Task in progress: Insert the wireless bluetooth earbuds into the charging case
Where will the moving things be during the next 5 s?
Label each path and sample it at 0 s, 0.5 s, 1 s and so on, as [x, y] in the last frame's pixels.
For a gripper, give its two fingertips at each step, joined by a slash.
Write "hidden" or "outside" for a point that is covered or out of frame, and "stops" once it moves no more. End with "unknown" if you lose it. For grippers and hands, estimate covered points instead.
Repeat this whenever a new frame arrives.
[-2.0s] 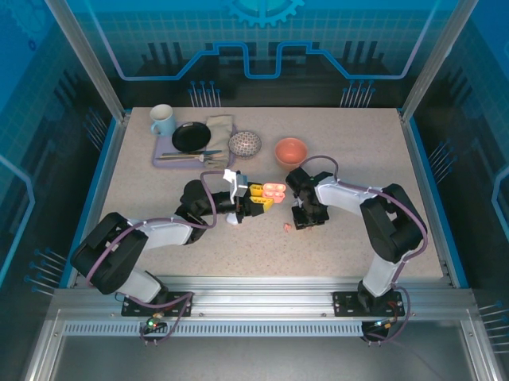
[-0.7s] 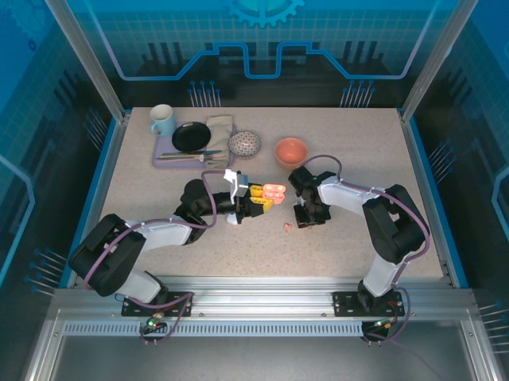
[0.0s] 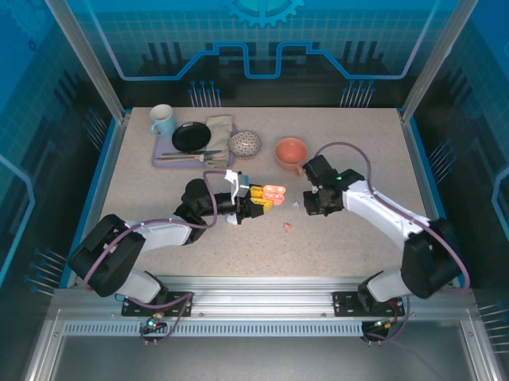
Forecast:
pink charging case: [274, 194] [275, 188] [276, 181] [277, 176] [276, 174] [276, 173] [276, 174] [277, 175] [277, 176] [275, 177] [269, 175]
pink earbud: hidden hidden hidden hidden [282, 167] [281, 169] [281, 173] [282, 177] [282, 178] [280, 179] [274, 177]
robot's left gripper: [272, 196]/[273, 202] [274, 191]/[275, 197] [275, 183]/[276, 188] [275, 177]/[277, 182] stops
robot's right gripper: [312, 208]/[317, 208] [311, 181]/[317, 180] [287, 170]/[292, 169] [285, 169]/[289, 168] [284, 170]/[288, 170] [285, 170]/[287, 170] [284, 168]/[295, 166] [291, 156]/[301, 157] [279, 162]/[288, 163] [276, 167]/[285, 167] [289, 168]/[299, 169]

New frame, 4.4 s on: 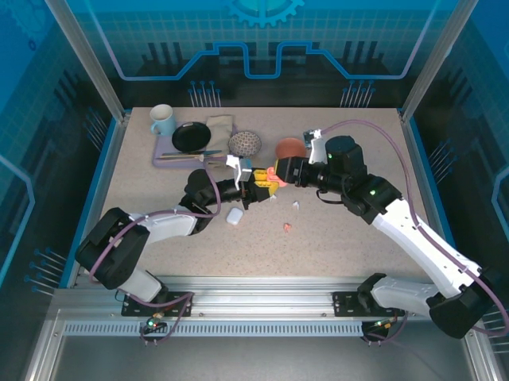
pink charging case: [277, 177] [270, 176] [264, 174] [258, 173] stops
pink earbud: [282, 179] [275, 177] [269, 175] [264, 174] stops
robot's left gripper: [276, 178]/[278, 183] [277, 176]/[279, 182] [260, 172]/[261, 178] [256, 174]/[258, 180] stops
robot's right gripper: [276, 165]/[285, 166] [283, 169]/[292, 170] [305, 200]/[319, 204] [288, 219]/[303, 224] [282, 221]/[294, 226] [281, 222]/[293, 227] [283, 224]/[293, 228] stops

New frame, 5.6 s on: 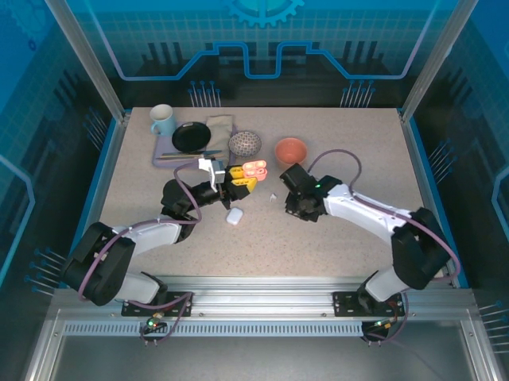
pink charging case: [255, 171] [261, 167] [266, 164] [266, 160] hidden [268, 157] stops
pink earbud: [261, 171] [266, 169] [271, 166] hidden hidden hidden hidden hidden hidden hidden hidden
robot's left gripper: [253, 172]/[255, 178] [255, 170]/[257, 176] [265, 166]/[267, 172] [267, 160]/[269, 166] [268, 158]/[270, 164] stops
robot's right gripper: [294, 209]/[299, 212] [316, 175]/[321, 178] [282, 138]/[287, 139] [259, 146]/[264, 145] [262, 149]/[267, 148] [262, 152]/[268, 151] [263, 153]/[267, 153] [262, 154]/[272, 154] [260, 150]/[277, 149] [259, 151]/[276, 151] [252, 164]/[268, 165]

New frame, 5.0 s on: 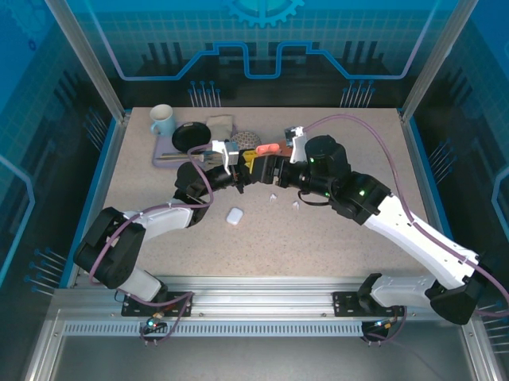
pink charging case: [268, 153] [268, 154] [267, 155] [267, 155] [267, 155] [267, 155] [268, 157] [269, 158] [269, 161] [266, 164] [255, 177]
robot's left gripper: [267, 156]/[269, 161] [267, 156]/[269, 161] [267, 156]/[269, 161] [266, 155]/[268, 161] [266, 155]/[268, 161] [266, 155]/[268, 161] [267, 156]/[269, 162] [268, 159]/[270, 165] [268, 160]/[270, 165] [264, 165]/[267, 169] [256, 184]/[260, 183]
robot's right gripper: [253, 164]/[268, 165] [250, 160]/[266, 161] [268, 149]/[284, 151] [274, 149]/[291, 152] [267, 148]/[284, 151] [260, 147]/[277, 149] [276, 129]/[293, 131] [256, 139]/[269, 140] [257, 155]/[268, 153] [289, 159]/[303, 161] [292, 171]/[307, 174]

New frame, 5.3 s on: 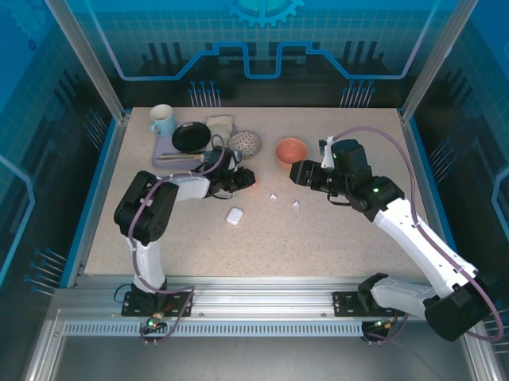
white charging case: [235, 216] [235, 216] [235, 216] [235, 216] [235, 216] [233, 226] [233, 227] [232, 226] [241, 224] [267, 211] [285, 202]
robot's left gripper: [249, 182]/[253, 180] [238, 189]/[251, 184] [215, 174]/[238, 164] [169, 167]/[190, 149] [171, 170]/[191, 152] [174, 173]/[193, 155] [174, 172]/[193, 153] [174, 172]/[193, 153] [179, 169]/[197, 151] [204, 186]/[221, 173] [240, 198]/[254, 193]
robot's right gripper: [292, 171]/[307, 174] [290, 172]/[305, 176] [261, 195]/[280, 194] [218, 201]/[235, 195] [223, 212]/[240, 206] [220, 226]/[240, 214] [226, 233]/[240, 215] [226, 235]/[238, 220] [233, 230]/[244, 220] [265, 205]/[281, 204] [284, 196]/[296, 206]

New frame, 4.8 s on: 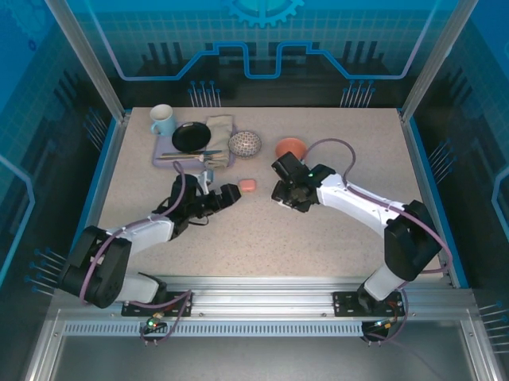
white charging case: [285, 202] [285, 202] [284, 199] [285, 198] [285, 198] [286, 197] [285, 195] [279, 189] [274, 192] stops
robot's left gripper: [224, 201]/[240, 192] [258, 204]/[269, 201] [274, 198]/[282, 196] [279, 198]/[286, 197] [282, 197]/[287, 196] [285, 195]/[288, 194] [285, 194]/[288, 193] [276, 187]/[279, 187] [273, 195]/[275, 195] stops
robot's right gripper: [280, 196]/[295, 203] [283, 193]/[292, 206] [281, 189]/[288, 202] [283, 188]/[290, 202] [282, 188]/[289, 202] [283, 187]/[290, 201] [293, 170]/[302, 191] [298, 180]/[314, 187] [284, 186]/[296, 186] [276, 189]/[288, 188] [291, 193]/[302, 194]

